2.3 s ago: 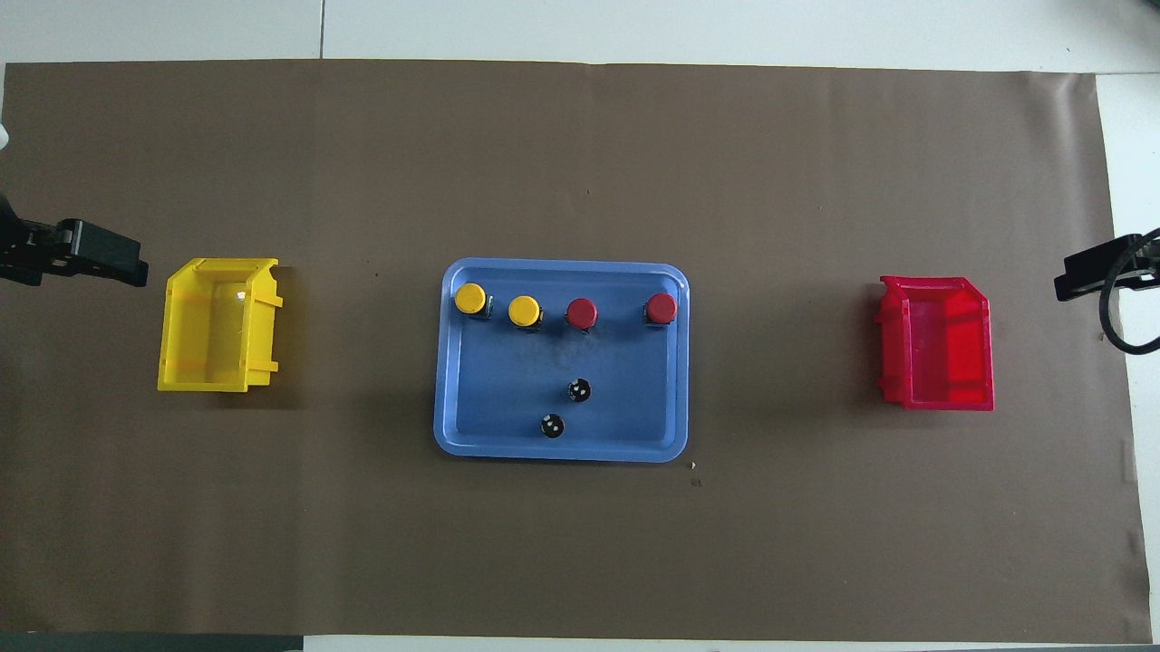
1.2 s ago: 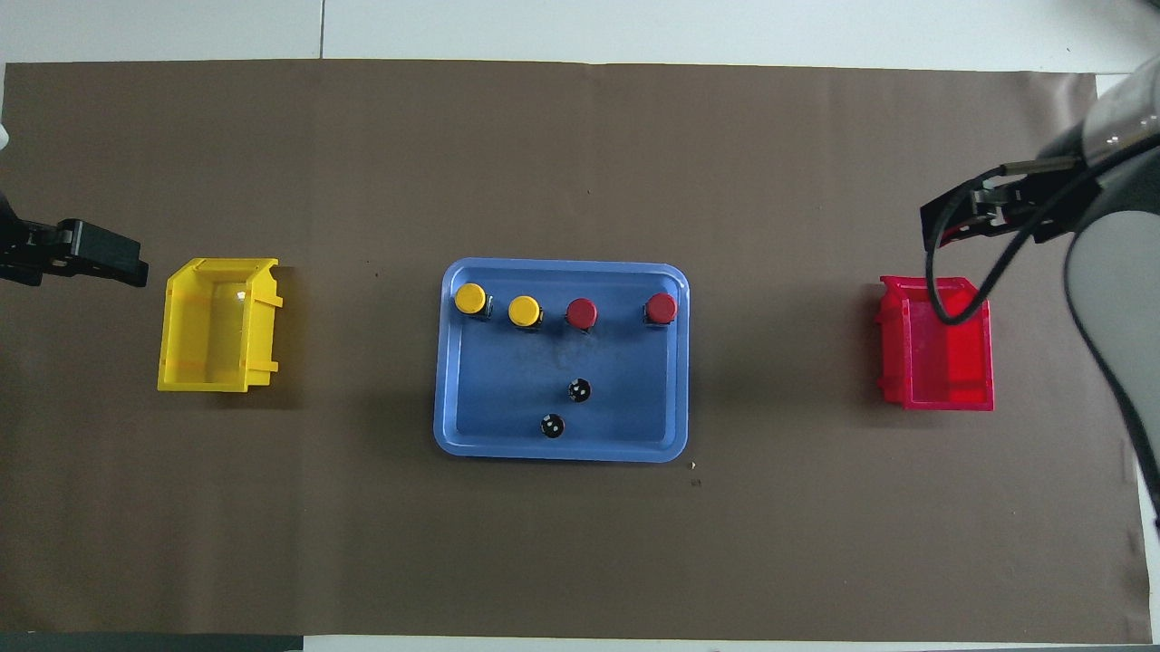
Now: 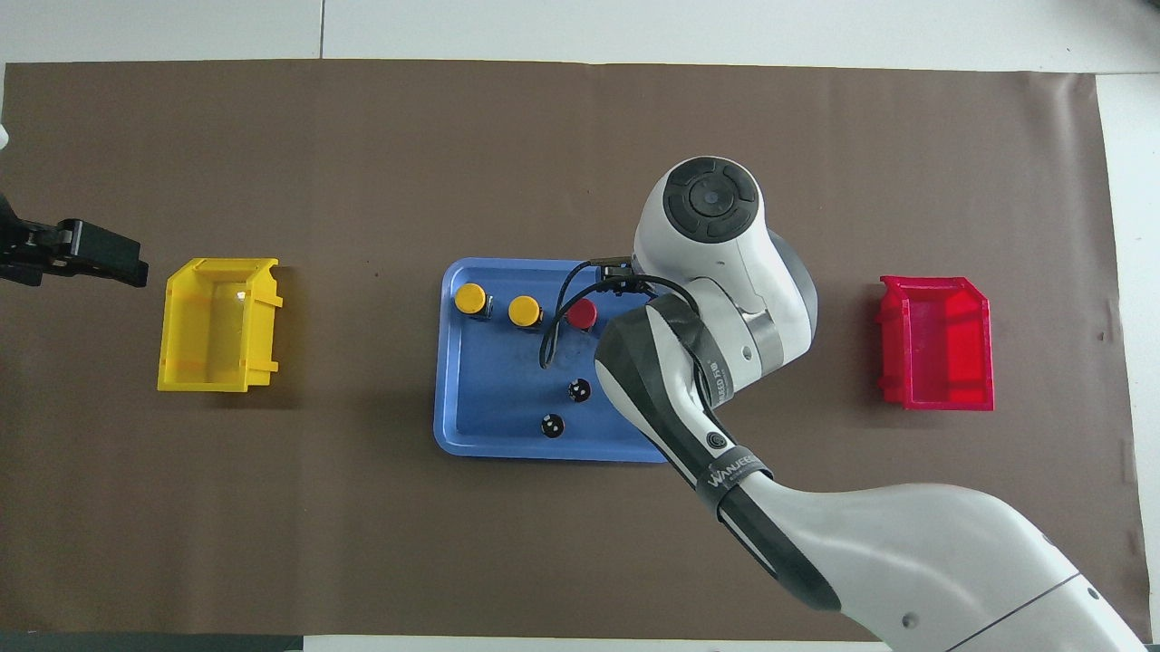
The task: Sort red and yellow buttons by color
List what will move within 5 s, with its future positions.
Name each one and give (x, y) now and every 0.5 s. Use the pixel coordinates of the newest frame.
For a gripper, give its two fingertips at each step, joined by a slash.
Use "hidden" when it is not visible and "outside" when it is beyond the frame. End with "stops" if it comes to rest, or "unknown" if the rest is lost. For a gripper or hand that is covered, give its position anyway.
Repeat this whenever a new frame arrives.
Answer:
yellow push button: (473, 299) (473, 299) (473, 299) (473, 299) (473, 299) (473, 299) (473, 299) hidden hidden (409, 289) (245, 292)
red push button: hidden (660, 310) hidden hidden (948, 346) (939, 364) stops
robot's left gripper: (136, 274)/(36, 275) (136, 274)/(36, 275) (136, 274)/(36, 275) (136, 274)/(36, 275) (158, 281)/(59, 279) (398, 295)/(320, 299) (482, 291)/(427, 297) (490, 295)/(439, 300) (485, 298)/(457, 301) (449, 285)/(417, 288) (198, 264)/(164, 262)
robot's right gripper: (686, 284)/(622, 285) (690, 303)/(637, 306) (684, 304)/(655, 306) (907, 285)/(872, 291) (980, 338)/(950, 345) (964, 356)/(937, 365) (959, 359)/(930, 368) (999, 310)/(929, 332) (904, 267)/(823, 281) (761, 242)/(678, 242) (606, 266)/(536, 265)

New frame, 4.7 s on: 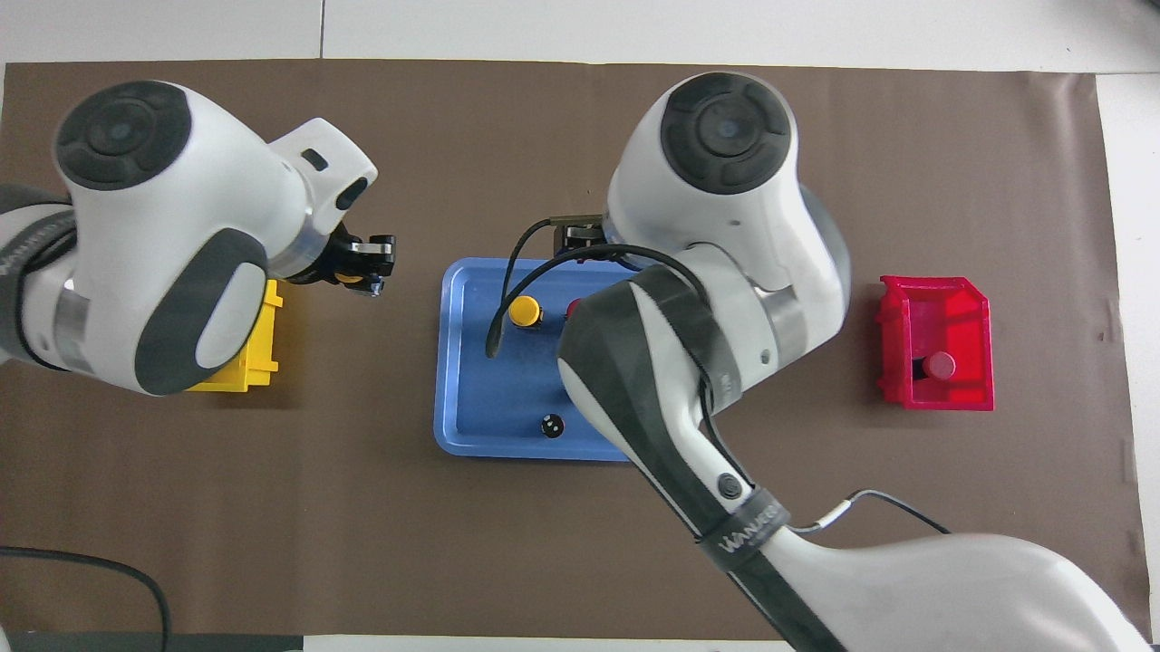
yellow push button: (357, 279) (187, 299) (198, 340) (210, 358) (212, 359) (212, 359) hidden hidden hidden (212, 359) hidden
yellow push button: (526, 312) (526, 312) (526, 312) (526, 312) (526, 312) (526, 312) (526, 312) (526, 312) (526, 312) hidden (469, 295)
red push button: (582, 313) hidden hidden hidden hidden (973, 275) (952, 298) (937, 309) stops
robot's left gripper: (372, 272)/(338, 273) (169, 287)/(136, 286) (202, 339)/(170, 337) (218, 357)/(189, 356) (227, 355)/(184, 354) (182, 293)/(98, 288) (393, 255)/(314, 255) (550, 290)/(482, 292) (544, 300)/(481, 302) (538, 309)/(498, 311) (513, 286)/(483, 290)
robot's right gripper: (661, 253)/(582, 252) (610, 275)/(542, 275) (613, 300)/(559, 301) (603, 307)/(561, 308) (686, 252)/(653, 254) (996, 257)/(965, 266) (969, 283)/(942, 294) (957, 292)/(930, 304) (961, 297)/(919, 315) (1072, 251)/(996, 275) outside/(1099, 284)

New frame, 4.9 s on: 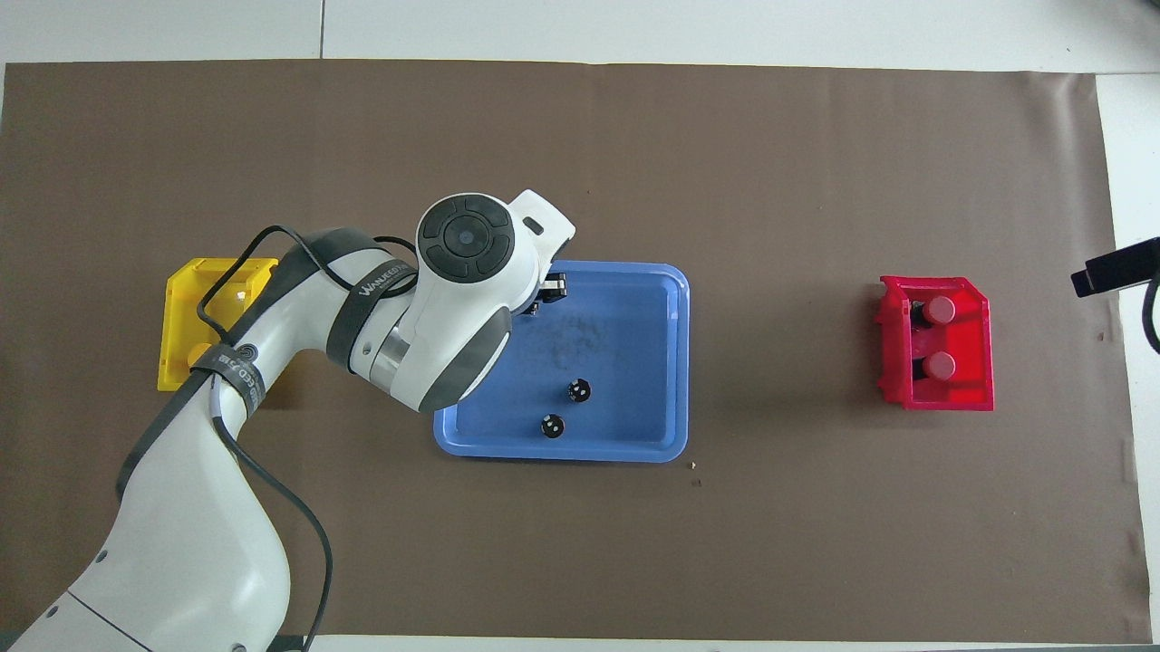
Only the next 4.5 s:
yellow push button: (522, 304) (310, 267) (197, 267) (201, 295) (216, 300) stops
robot's left gripper: (527, 296)/(498, 298) (318, 237)/(282, 238) (185, 263)/(151, 266) (196, 292)/(163, 294) (219, 298)/(189, 300) (227, 295)/(193, 297) (210, 275)/(167, 278) (182, 251)/(98, 253) (140, 239)/(47, 238) (125, 235)/(29, 233)

